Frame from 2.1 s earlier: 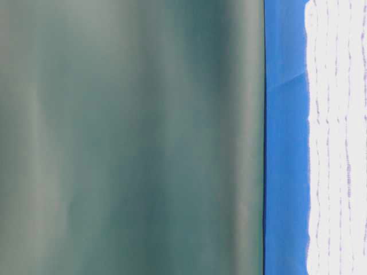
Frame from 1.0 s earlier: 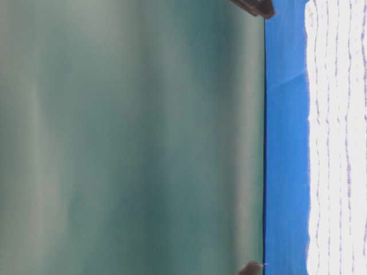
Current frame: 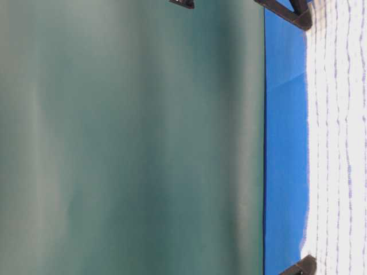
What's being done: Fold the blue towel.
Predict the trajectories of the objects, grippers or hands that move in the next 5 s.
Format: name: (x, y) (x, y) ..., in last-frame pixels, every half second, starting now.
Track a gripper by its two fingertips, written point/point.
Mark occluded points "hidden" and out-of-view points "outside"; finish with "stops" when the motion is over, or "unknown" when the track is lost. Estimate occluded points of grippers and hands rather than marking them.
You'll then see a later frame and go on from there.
white towel with blue stripes: (338, 137) (331, 138) (334, 142) (352, 150) (362, 151) (362, 143) (362, 135) (362, 134) (361, 133) (359, 134) (324, 135)
left gripper: (315, 260)/(312, 257) (304, 262)/(301, 259) (297, 264)/(294, 261) outside outside outside outside outside outside outside outside
right gripper: (309, 27)/(306, 27) (300, 21)/(296, 21) (293, 17)/(290, 18) outside outside outside outside outside outside outside outside

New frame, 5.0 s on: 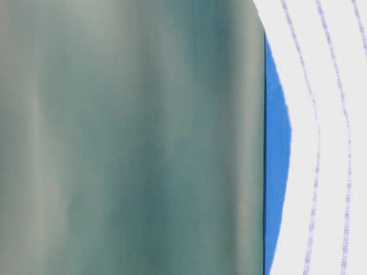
white towel with blue stripes: (324, 135) (312, 129) (295, 103) (293, 55) (295, 28) (314, 63) (321, 100) (322, 118) (327, 126) stops
left gripper: outside (268, 251)/(263, 249) (269, 140)/(263, 136) (269, 27)/(262, 24) (264, 1)/(257, 1) (318, 38)/(311, 35) (348, 91)/(341, 87) (363, 101)/(360, 97) (295, 159)/(289, 154) (239, 194)/(233, 190) (235, 218)/(230, 215)
right gripper: outside outside (203, 60)/(199, 62) (194, 77)/(190, 79) (202, 64)/(199, 67) (221, 98)/(217, 100) (239, 125)/(235, 128) (249, 130)/(245, 132) (246, 120)/(242, 123) (237, 75)/(232, 77) (241, 23)/(227, 24)

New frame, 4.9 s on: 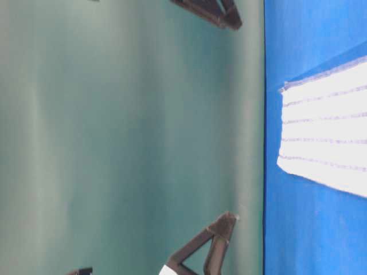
white towel with blue stripes: (328, 127) (328, 127) (328, 127) (328, 127) (326, 127) (322, 127) (315, 126) (306, 125) (314, 122) (333, 117) (346, 115)
left gripper: (235, 216)/(229, 213) (237, 231)/(232, 227) (254, 200)/(249, 197) (270, 169)/(266, 166) (282, 163)/(279, 160) (282, 163)/(279, 159) (267, 159)/(264, 156) (259, 169)/(255, 165) (291, 177)/(286, 172) (333, 183)/(326, 178) (360, 186)/(353, 180)
right gripper: (239, 26)/(226, 26) (249, 9)/(234, 12) (265, 49)/(255, 52) (281, 90)/(275, 93) (287, 98)/(283, 100) (283, 96)/(280, 98) (267, 94)/(265, 97) (256, 87)/(252, 90) (285, 71)/(280, 76) (322, 60)/(317, 66) (347, 55)/(341, 61)

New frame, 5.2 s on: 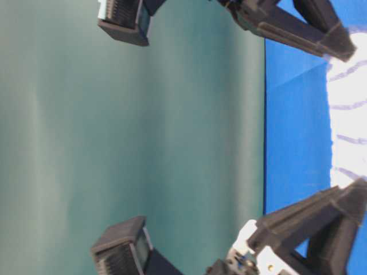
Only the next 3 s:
white towel with blue stripes: (349, 115) (350, 125) stops
left gripper: (366, 186)/(361, 180) (366, 194)/(366, 183) (318, 209)/(306, 189) outside outside outside outside
right gripper: (353, 54)/(347, 60) (366, 51)/(354, 61) (326, 38)/(306, 62) outside outside outside outside

